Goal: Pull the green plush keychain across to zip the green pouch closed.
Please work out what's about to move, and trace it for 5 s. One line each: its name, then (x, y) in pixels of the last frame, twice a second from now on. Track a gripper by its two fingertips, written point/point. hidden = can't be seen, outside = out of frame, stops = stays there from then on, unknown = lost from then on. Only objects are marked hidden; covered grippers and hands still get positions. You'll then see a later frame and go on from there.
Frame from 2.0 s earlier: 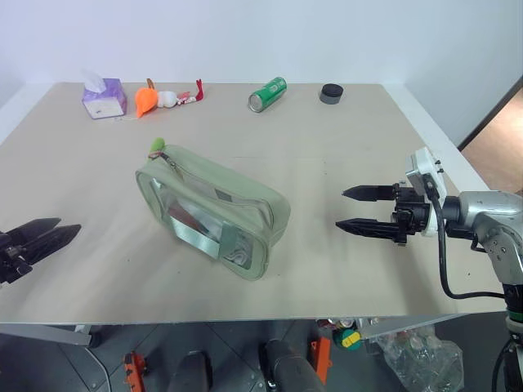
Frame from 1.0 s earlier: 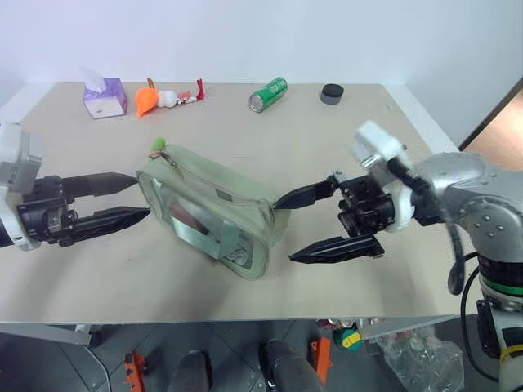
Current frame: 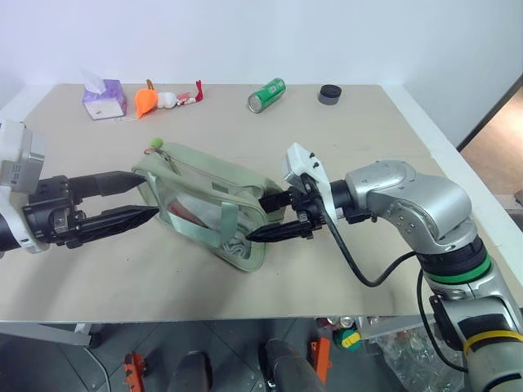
green zip pouch with clear window: (210, 205) (208, 201) (234, 189) (231, 193) (235, 198) stops
green plush ring keychain: (155, 150) (147, 151) (156, 171) (156, 171) (161, 170) stops
left gripper: (147, 179)/(160, 210) (143, 176)/(157, 205) (141, 177)/(155, 204) (137, 180)/(152, 205) (137, 179)/(152, 205) (138, 179)/(152, 204) (138, 180)/(153, 205) (139, 181)/(153, 206) (124, 174)/(141, 193) (114, 168)/(133, 177) (139, 173)/(155, 178)
right gripper: (252, 204)/(245, 238) (255, 207)/(248, 217) (299, 176)/(292, 187) (294, 177)/(289, 199) (300, 158)/(301, 199) (312, 138)/(315, 178) (311, 158)/(311, 191) (309, 178)/(308, 204) (309, 190)/(305, 203) (307, 191)/(303, 199) (307, 189)/(302, 197)

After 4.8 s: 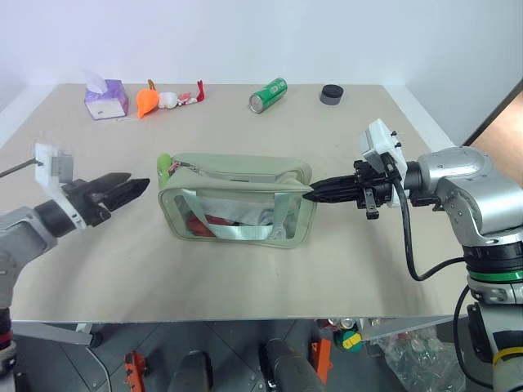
green plush ring keychain: (164, 169) (165, 168) (166, 167) (165, 166) (164, 167) (162, 165) (200, 163) (222, 162) stops
left gripper: (132, 174)/(150, 180) (149, 172)/(161, 175) (158, 172)/(163, 173) (155, 172)/(165, 174) (162, 176)/(167, 180) (161, 171)/(163, 176) (182, 149)/(191, 158) (182, 132)/(200, 145) (175, 153)/(190, 164) (168, 174)/(180, 183) (168, 183)/(175, 188)

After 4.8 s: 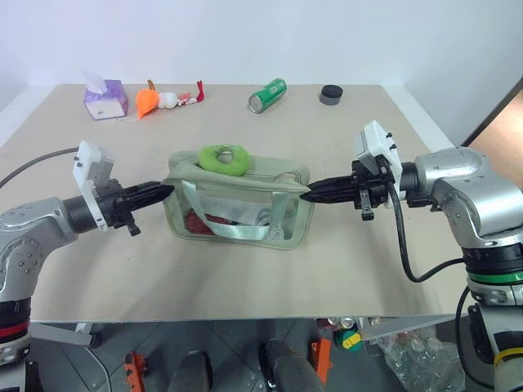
green zip pouch with clear window: (238, 198) (239, 199) (239, 199) (240, 199) (241, 199) (242, 199) (242, 199) (244, 199) (249, 197) (247, 199) (243, 200)
green plush ring keychain: (224, 160) (225, 160) (226, 160) (227, 160) (228, 160) (229, 160) (238, 154) (287, 133) (355, 157) (342, 191) (331, 217)
right gripper: (304, 189)/(299, 197) (307, 173)/(304, 199) (302, 151)/(298, 188) (266, 115)/(252, 143) (238, 128)/(224, 160) (236, 139)/(226, 162) (243, 140)/(238, 148) (294, 119)/(289, 128) (359, 145)/(355, 152) (344, 182)/(341, 188) (331, 210)/(329, 215)

